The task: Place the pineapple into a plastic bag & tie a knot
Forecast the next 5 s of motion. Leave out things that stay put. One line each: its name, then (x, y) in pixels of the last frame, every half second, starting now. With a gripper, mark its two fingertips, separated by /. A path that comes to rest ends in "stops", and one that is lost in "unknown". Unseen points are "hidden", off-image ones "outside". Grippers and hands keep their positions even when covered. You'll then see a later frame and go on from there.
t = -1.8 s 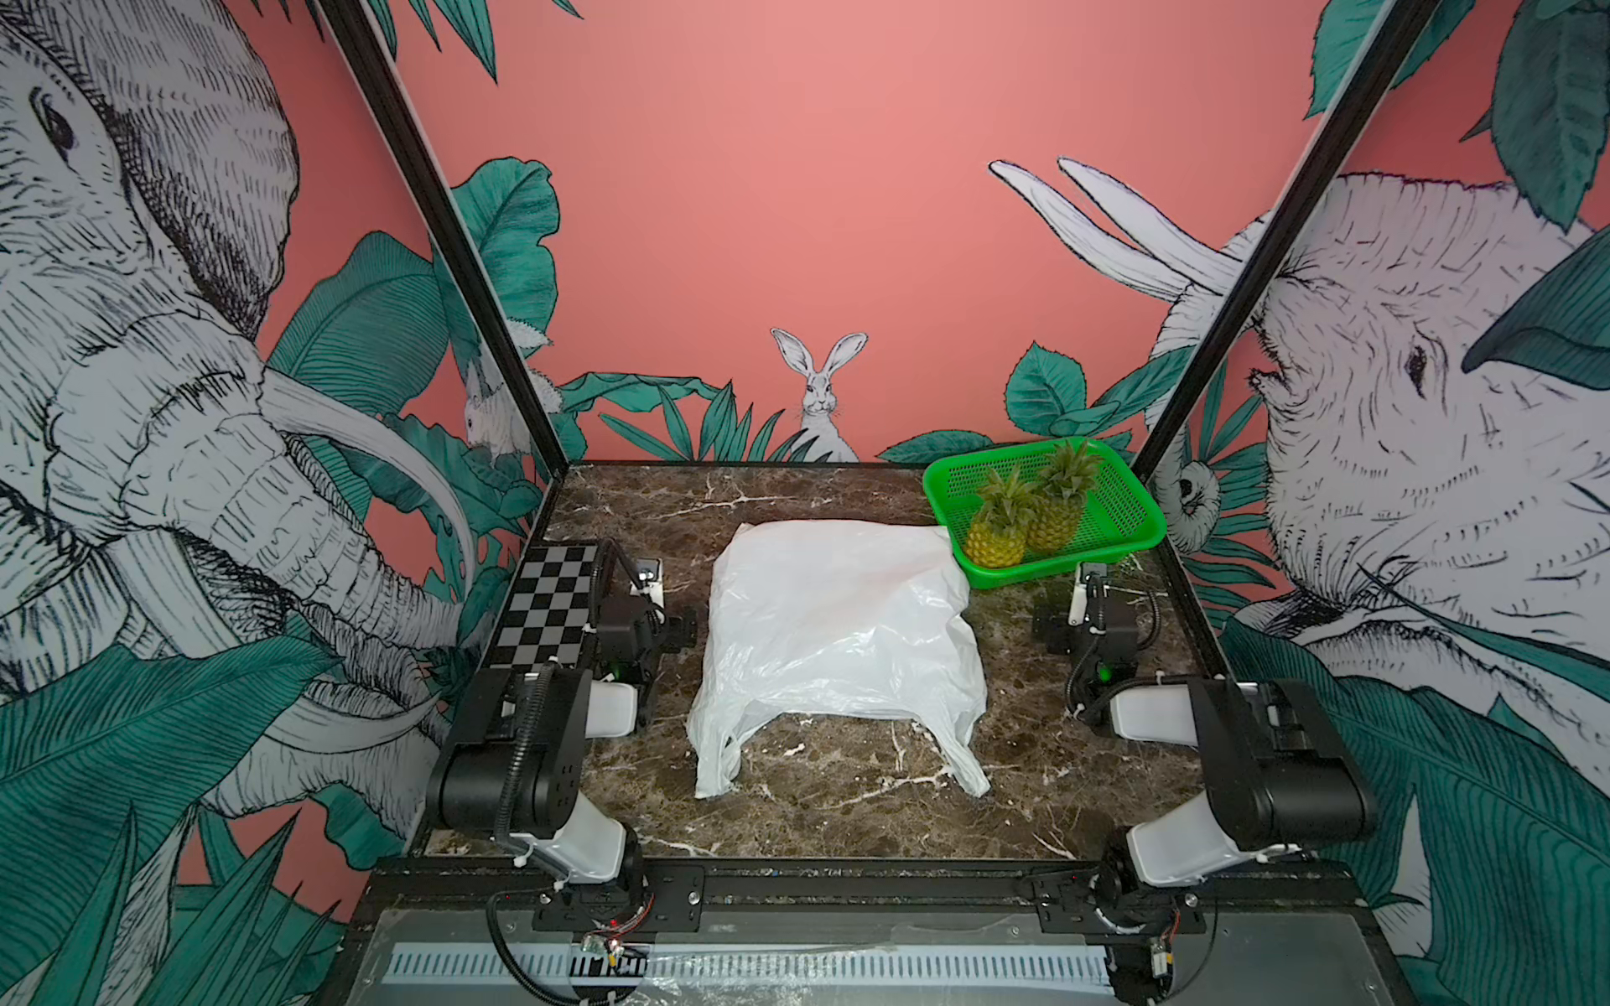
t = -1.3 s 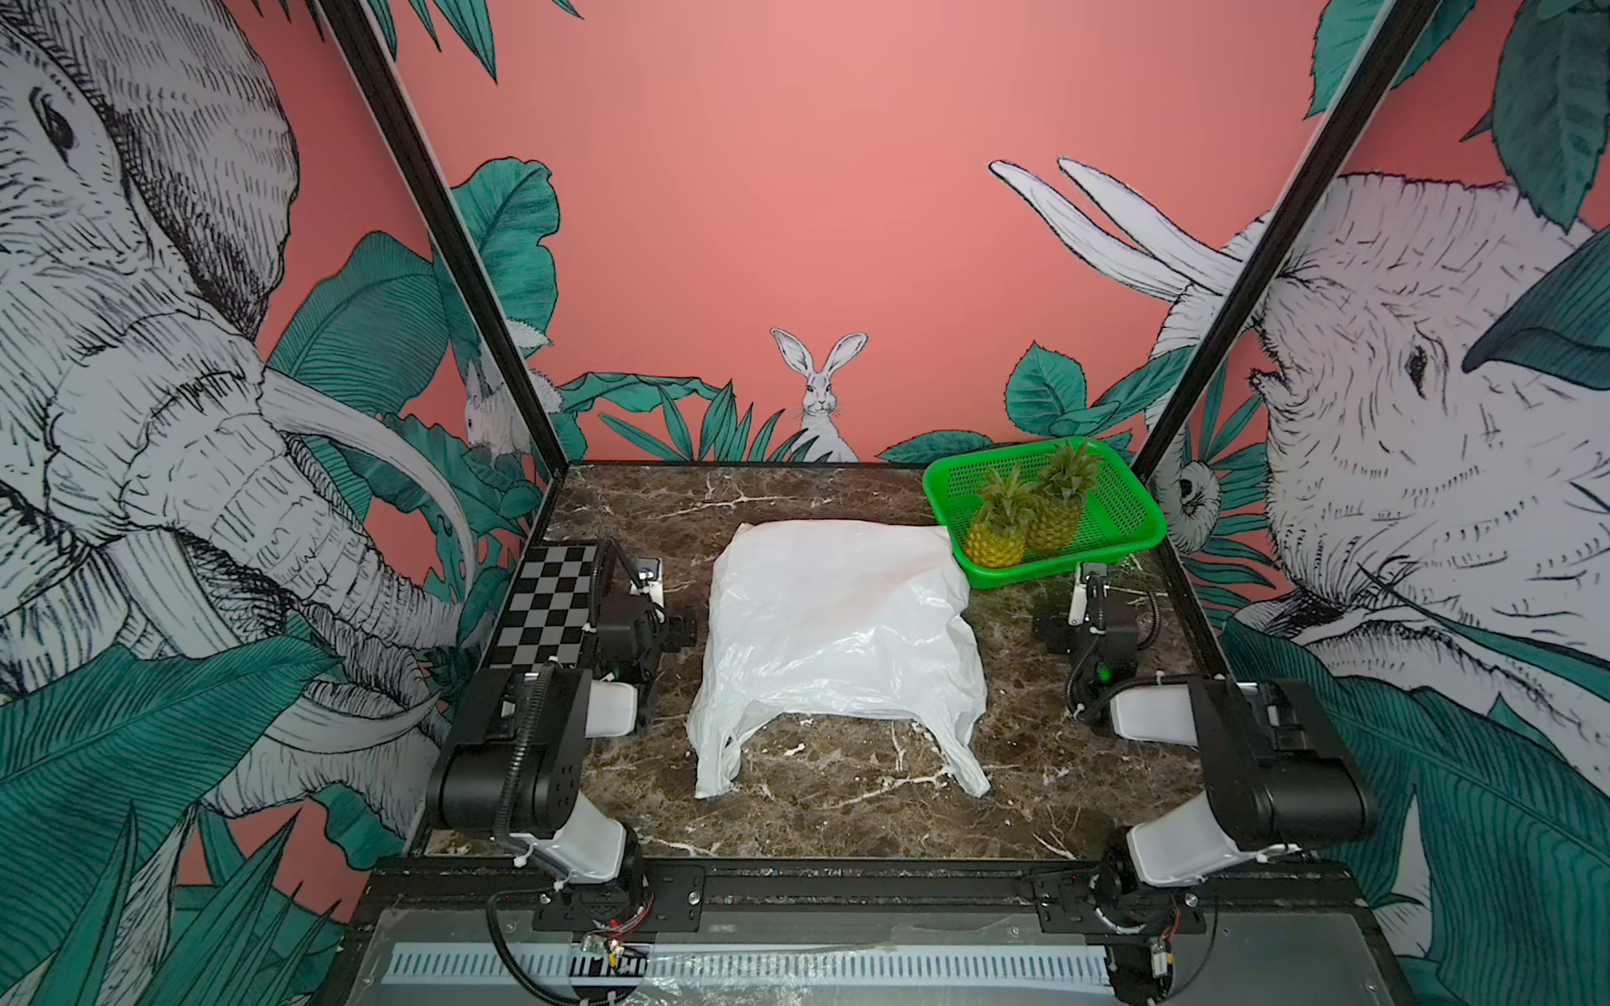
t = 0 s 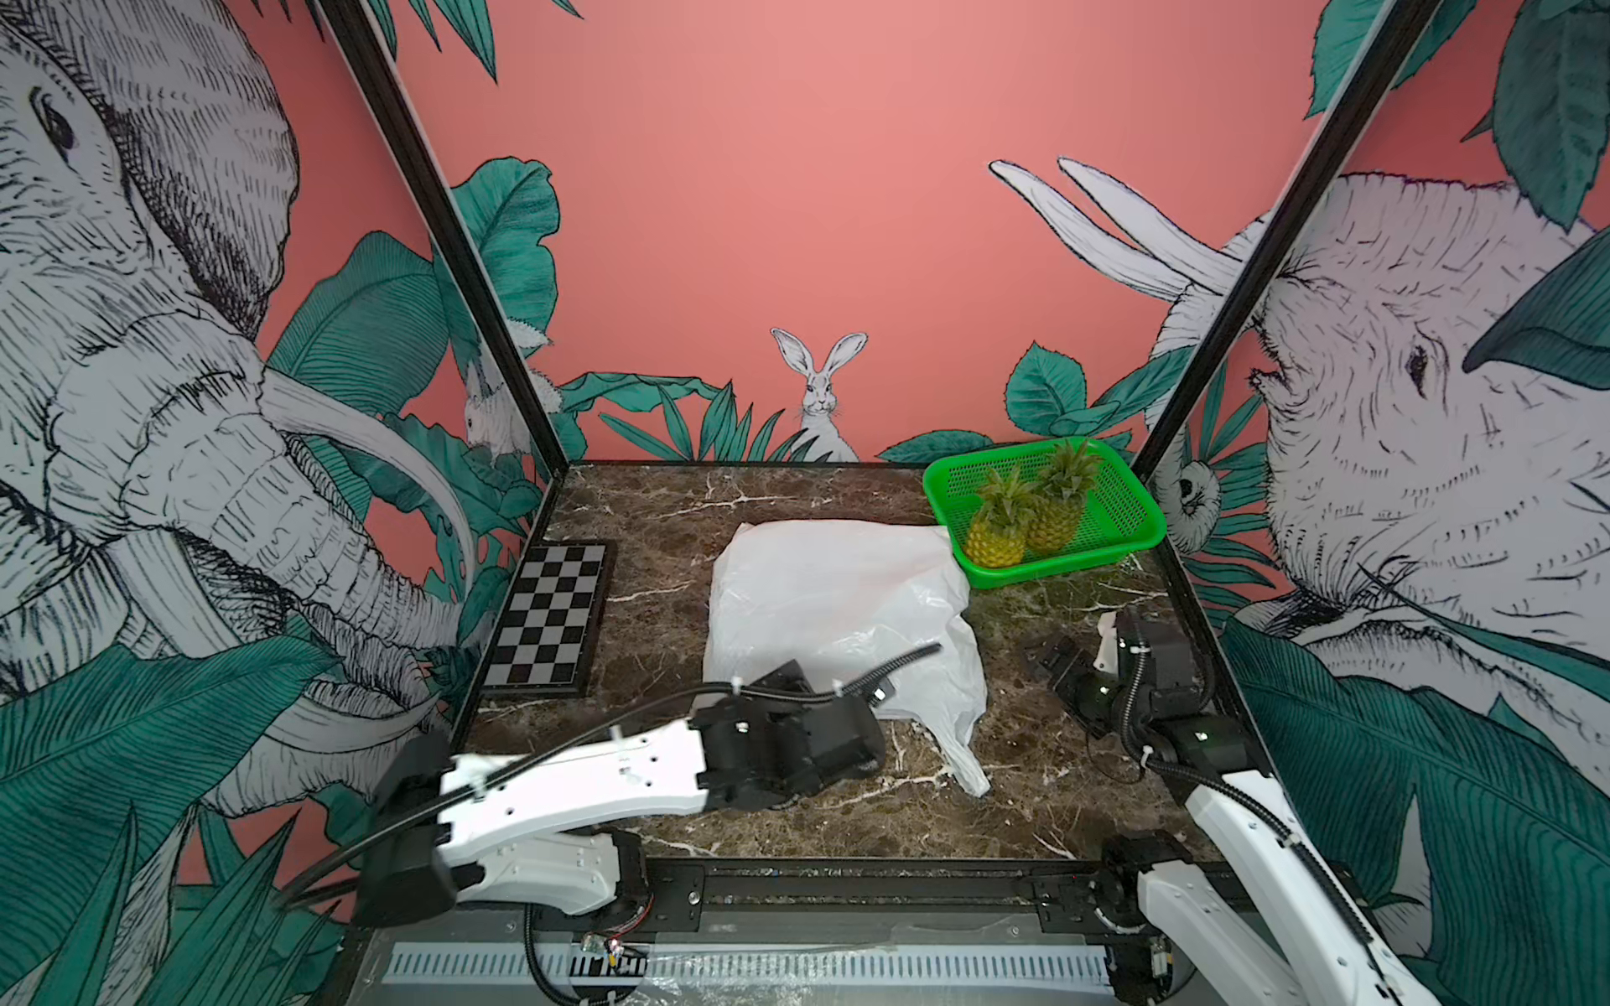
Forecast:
white plastic bag: (838, 631) (838, 631) (838, 631) (849, 628) (850, 619) (829, 615) (808, 611) (791, 625) (795, 613) (804, 609) (808, 609)
robot's left gripper: (792, 674)/(832, 738) (825, 676)/(849, 737) (817, 667)/(836, 716) (829, 655)/(830, 657) (852, 584)/(854, 586) (828, 559)/(830, 560) (797, 490)/(799, 491) (816, 517)/(818, 517) (825, 502)/(827, 502) stops
robot's right gripper: (1019, 649)/(1059, 689) (1019, 660)/(1058, 702) (1019, 662)/(1059, 704) (1021, 664)/(1056, 701) (1017, 687)/(1042, 721) (1012, 710)/(1034, 745) (972, 604)/(1010, 638) (967, 549)/(1012, 577) (968, 516)/(1013, 543) (870, 536)/(923, 537) (837, 551)/(896, 543)

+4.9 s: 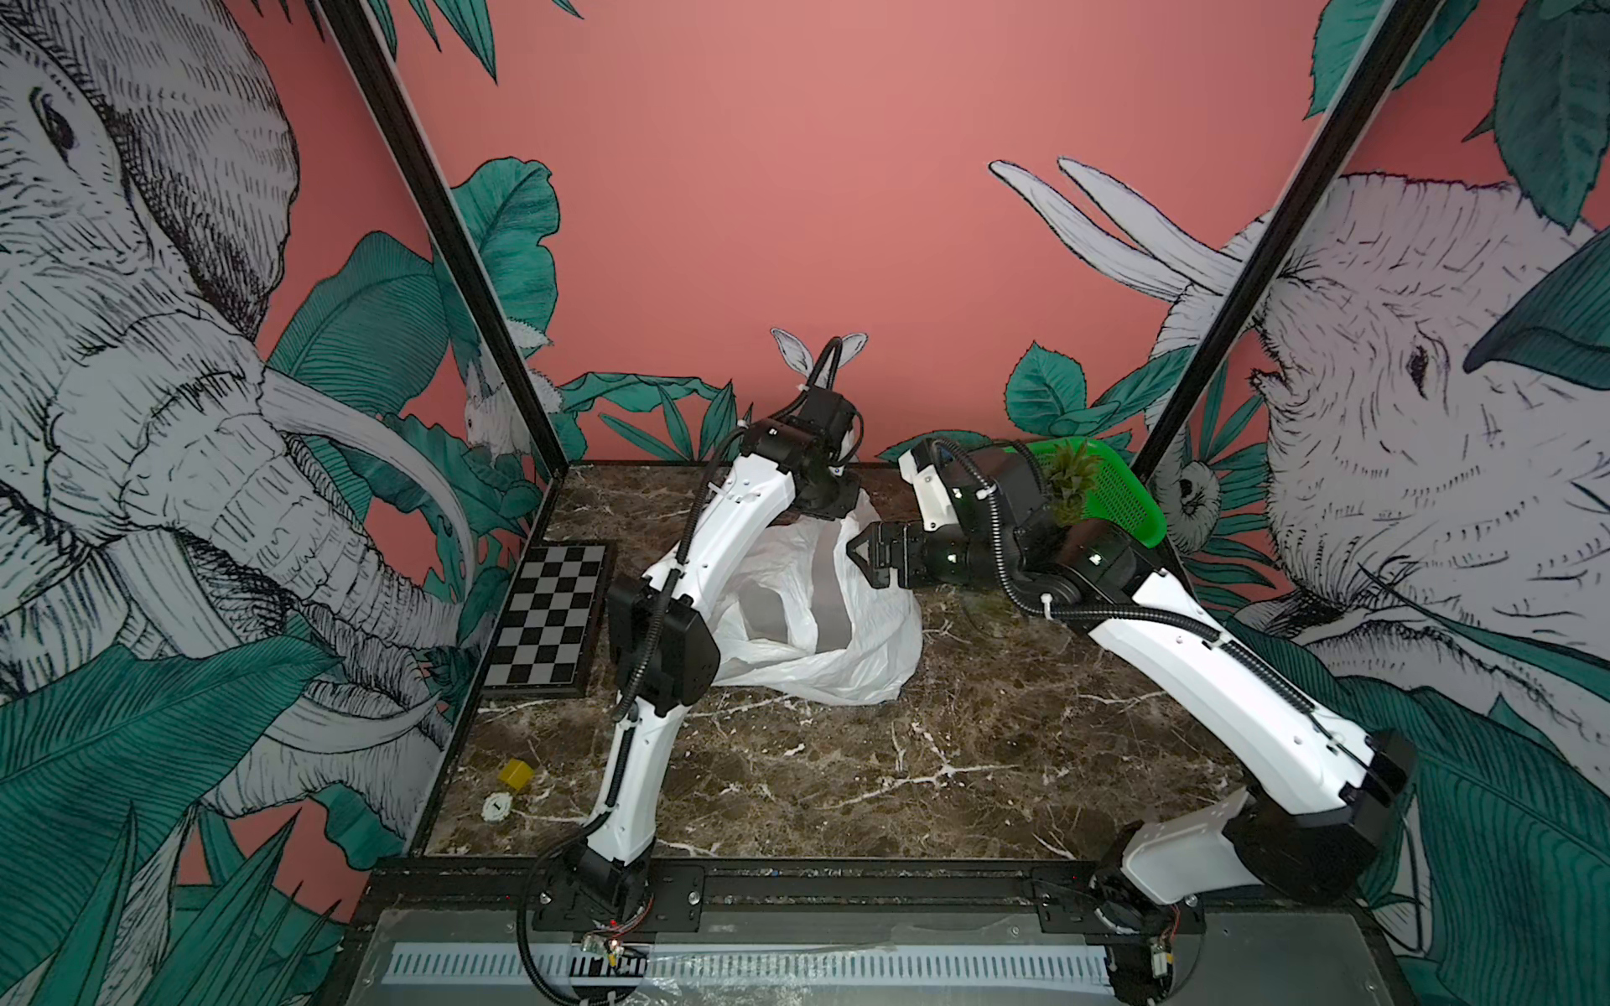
robot's left gripper: (836, 506)/(837, 507) (837, 498)/(838, 499) (787, 437)/(830, 437) (757, 497)/(810, 511) (787, 591)/(838, 634) (777, 597)/(825, 644) (779, 565)/(781, 566) (757, 555)/(759, 556) (774, 560)/(776, 560) stops
robot's right gripper: (848, 549)/(907, 543) (866, 548)/(888, 546) (900, 546)/(902, 546) (906, 535)/(909, 535) (900, 534)/(902, 534) (900, 534)/(902, 534) (918, 549)/(920, 549) (914, 550)/(940, 556) (969, 476)/(1022, 497) (979, 494)/(1042, 505) (976, 509)/(1033, 518)

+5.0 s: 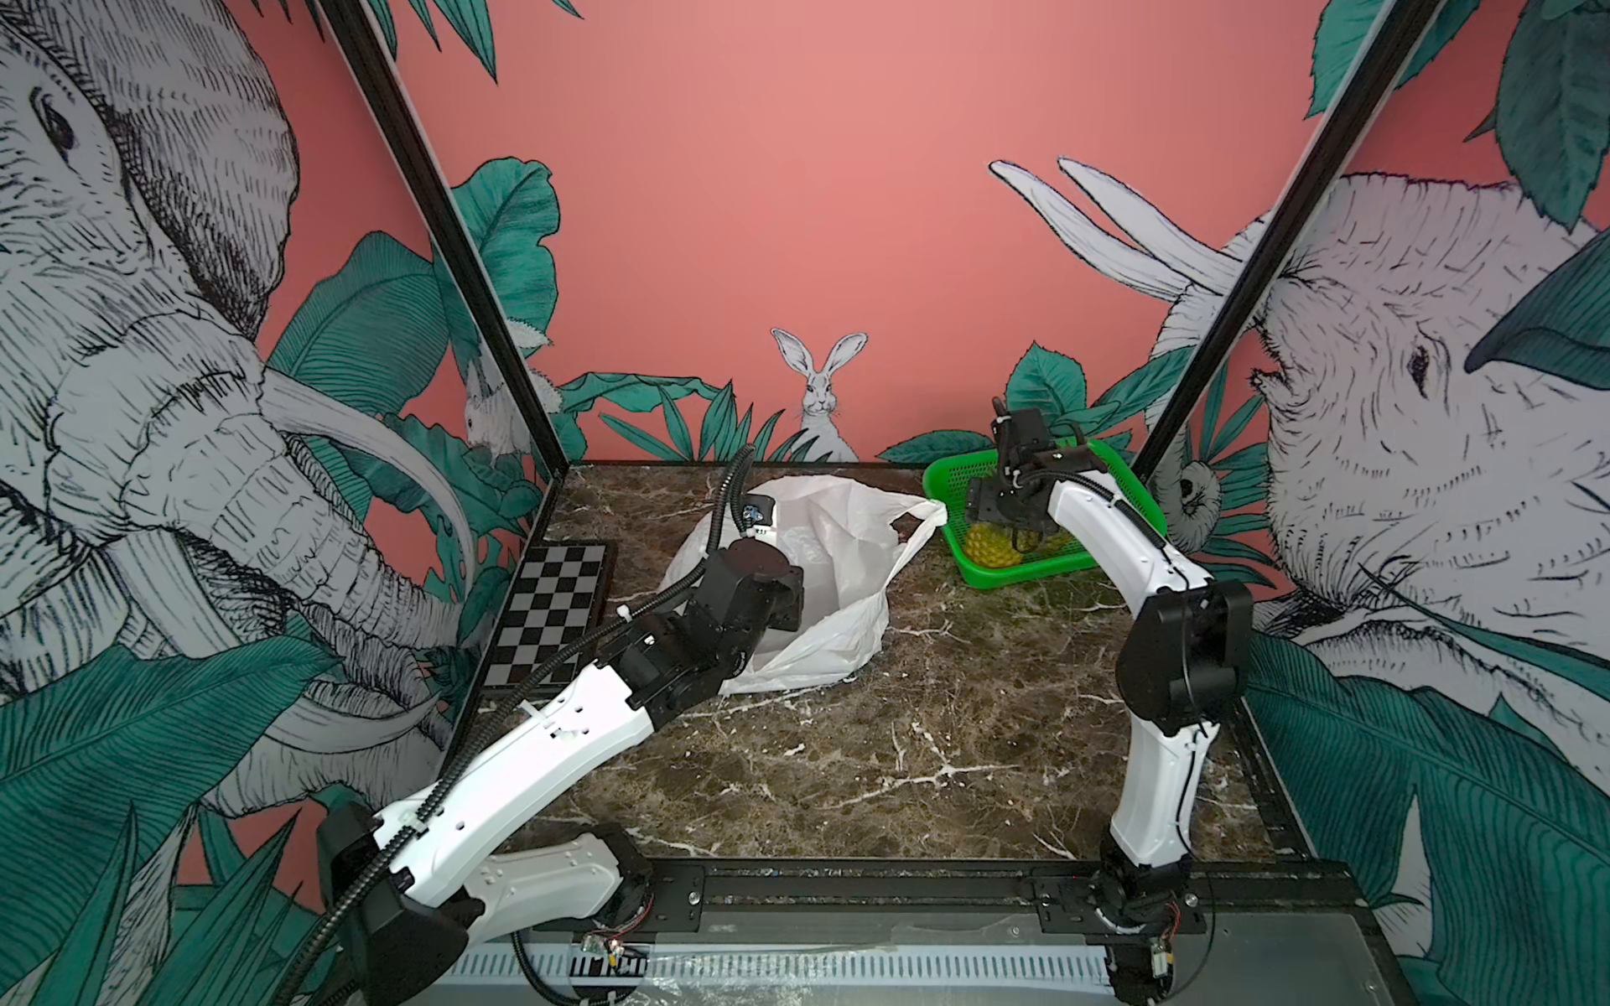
yellow pineapple: (999, 523) (999, 526) (1011, 482) (982, 441) (898, 458) (848, 537) (833, 577) (820, 599) (810, 615) stops
robot's right gripper: (976, 509)/(1033, 518) (1000, 511)/(1009, 512) (1009, 498)/(1027, 500) (1022, 378)/(1044, 380) (887, 446)/(907, 446) (846, 519)/(865, 516) (827, 574)/(844, 566) (813, 604)/(830, 594) (799, 605)/(822, 592) (801, 578)/(848, 558) (1000, 475)/(1067, 486)

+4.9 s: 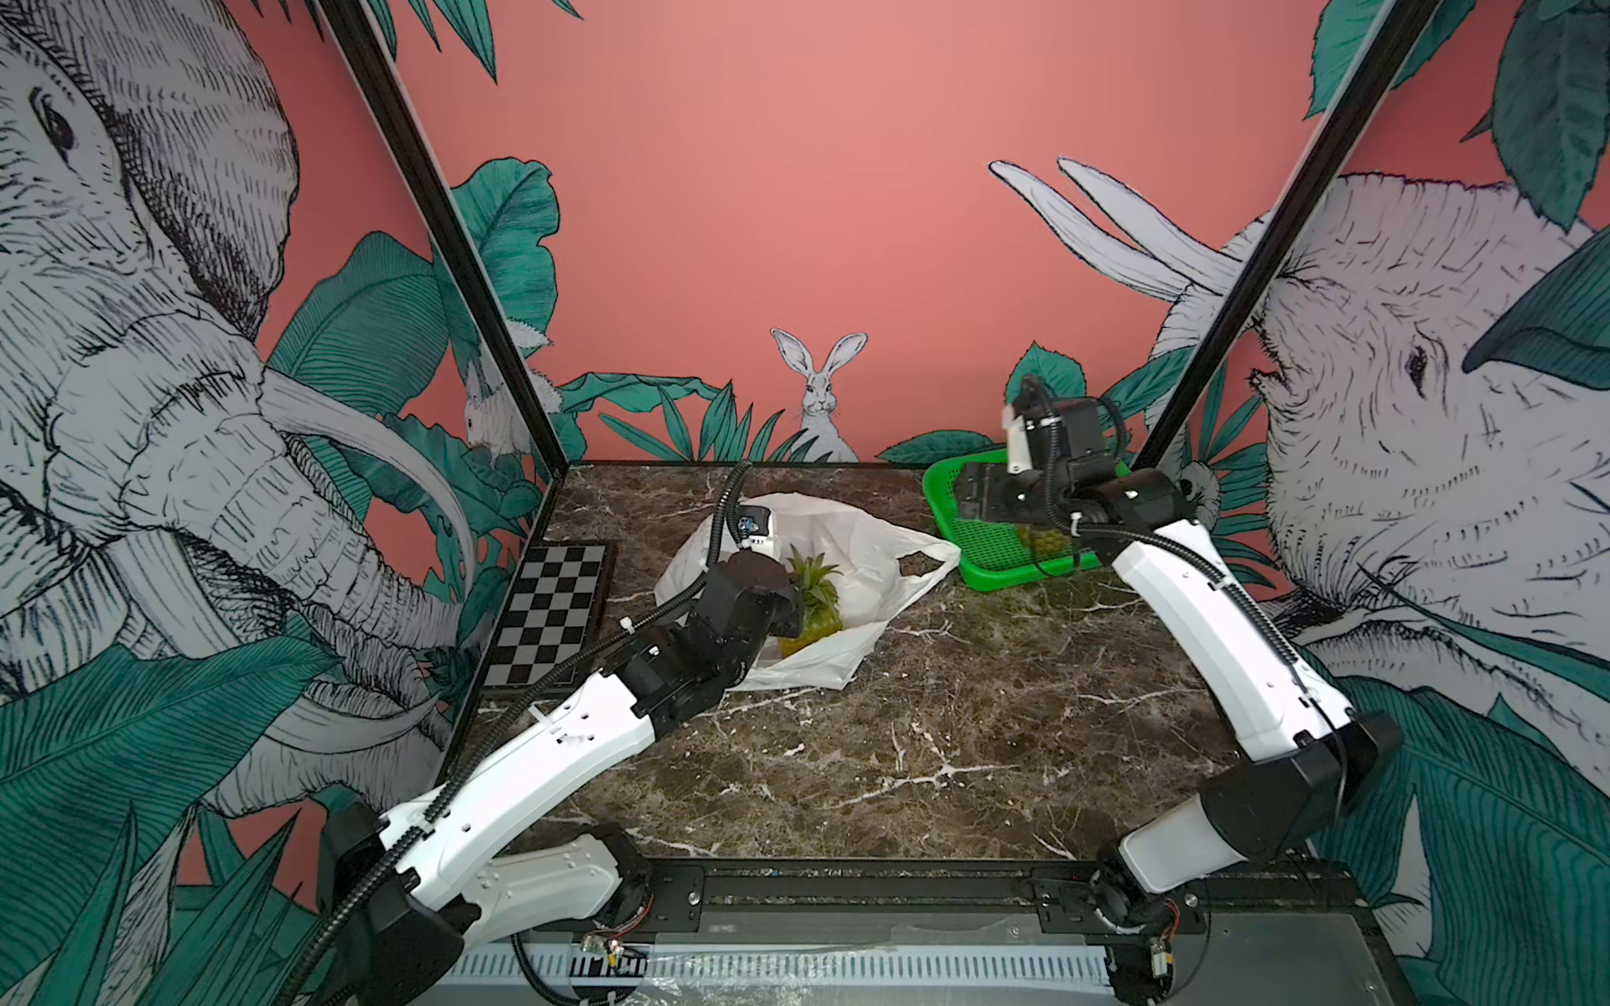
greenish pineapple: (1056, 503) (1056, 503) (1056, 503) (1055, 503) (1023, 483) (972, 449) (872, 473) (804, 534) (785, 572) (780, 594) (783, 606)
robot's left gripper: (780, 569)/(782, 569) (763, 572)/(766, 572) (746, 579)/(748, 579) (740, 577)/(743, 577) (741, 577)/(743, 577) (736, 572)/(738, 572) (720, 567)/(722, 566) stops
robot's right gripper: (954, 486)/(1015, 489) (1063, 482)/(1126, 503) (1054, 462)/(1111, 483) (1069, 477)/(1071, 478) (1079, 464)/(1085, 466) (1039, 416)/(1046, 417) (905, 433)/(911, 433) (819, 516)/(826, 515) (778, 563)/(785, 562) (752, 603)/(757, 599) (735, 626)/(758, 608)

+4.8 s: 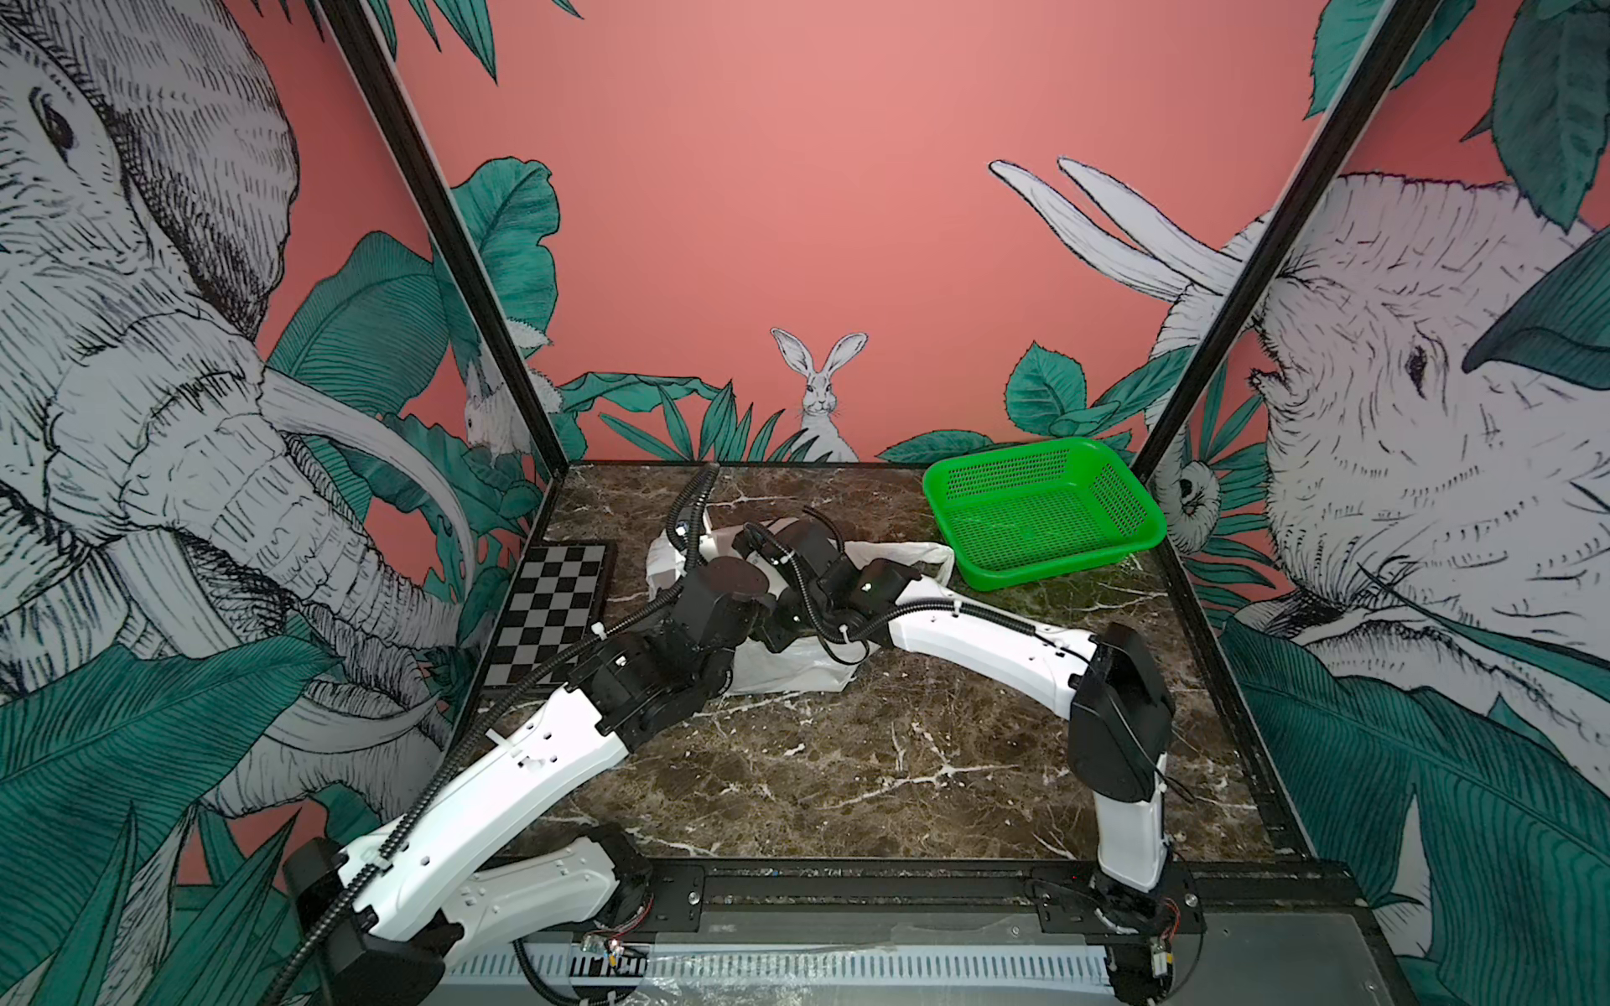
white plastic bag: (782, 604) (784, 604) (785, 604) (785, 604) (789, 601) (811, 603) (838, 607) (858, 607) stops
yellow pineapple: hidden (805, 609) (805, 609) (805, 609) (805, 609) (810, 612) (823, 614) (844, 610) (858, 607) stops
greenish pineapple: (780, 606) (789, 606) (794, 603) (795, 601) (796, 601) (804, 604) (820, 605) (853, 600) (868, 599) stops
robot's left gripper: (718, 562)/(720, 562) (718, 565)/(720, 565) (718, 568)/(720, 568) (720, 570)/(722, 569) (724, 573)/(726, 573) (740, 567)/(742, 567) (768, 548)/(770, 548) (768, 530)/(770, 530) (809, 514)/(811, 514) (853, 523)/(855, 524) (812, 512)/(871, 522)
robot's right gripper: (747, 618)/(752, 614) (737, 620)/(772, 595) (886, 517)/(944, 506) (913, 588)/(970, 579) (919, 570)/(929, 570) (968, 531)/(970, 531) (1003, 524)/(1006, 524) (1022, 500)/(1024, 500) (1016, 519)/(1018, 520) (1007, 515)/(1047, 521) (1034, 466)/(1081, 471)

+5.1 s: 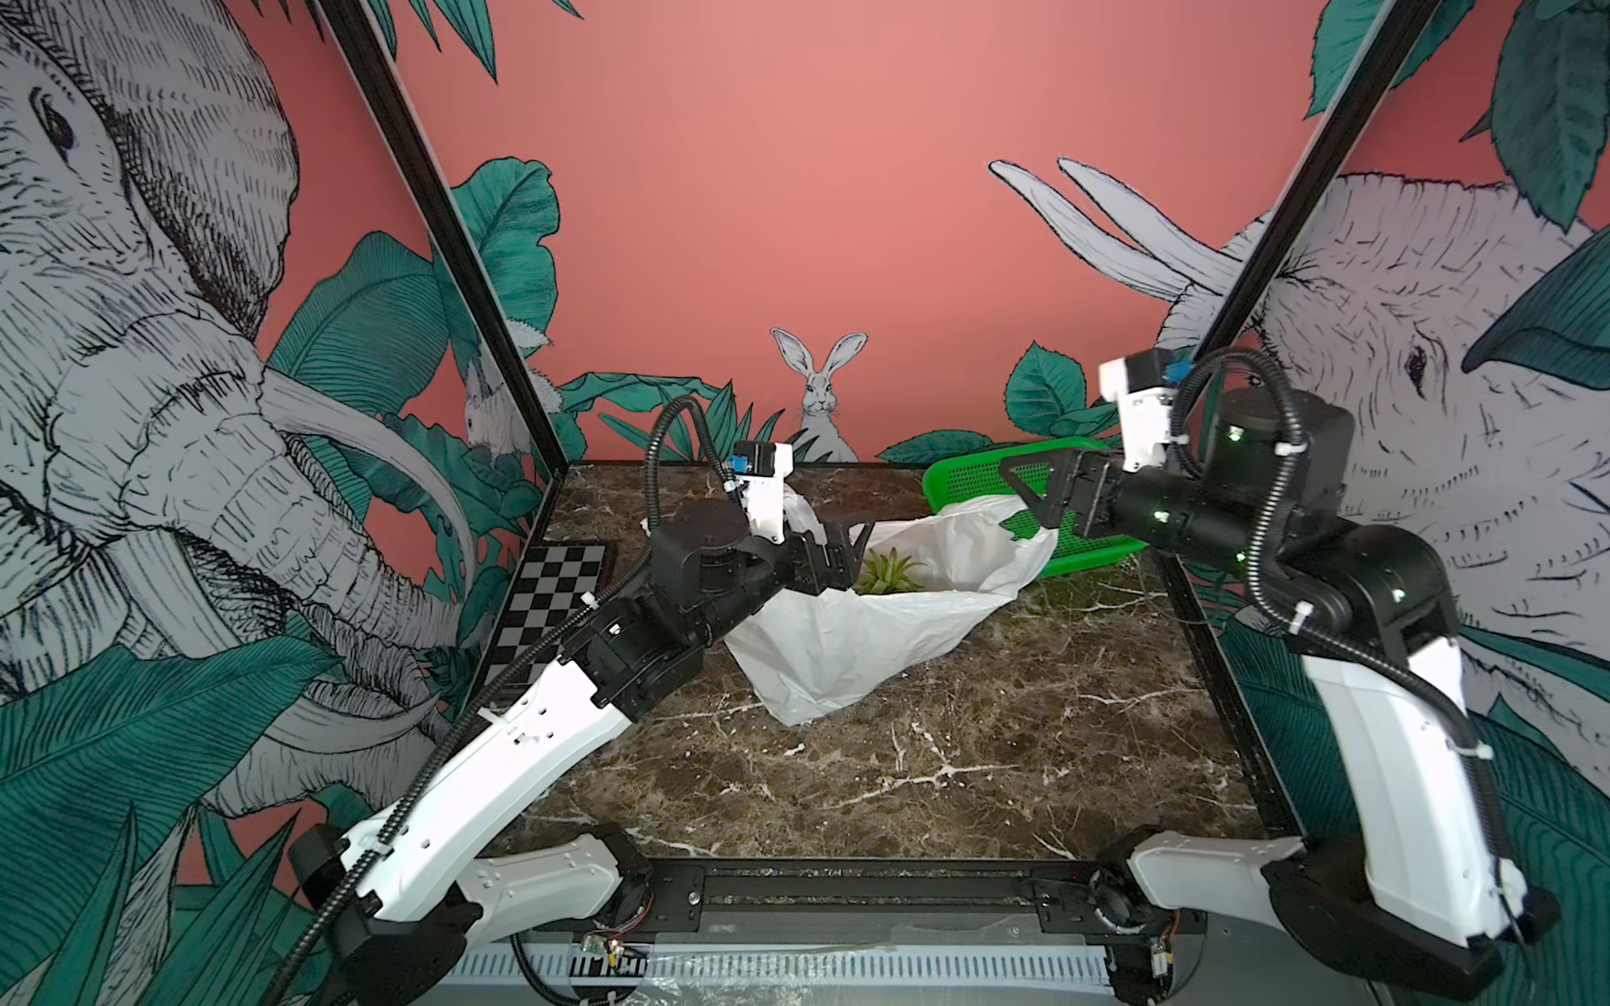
robot's left gripper: (803, 508)/(871, 516) (761, 521)/(825, 526) (698, 535)/(769, 533) (688, 555)/(763, 553) (639, 550)/(718, 544) (714, 553)/(789, 580) (749, 516)/(824, 553) (794, 517)/(838, 541) (814, 524)/(816, 525) stops
robot's right gripper: (996, 466)/(1042, 464) (855, 548)/(898, 533) (796, 558)/(836, 538) (768, 572)/(802, 552) (761, 553)/(778, 543) (786, 513)/(787, 512) (786, 515)/(788, 514) (793, 506)/(795, 506) (877, 467)/(923, 461) (1009, 508)/(1080, 504) (1025, 489)/(1028, 489)

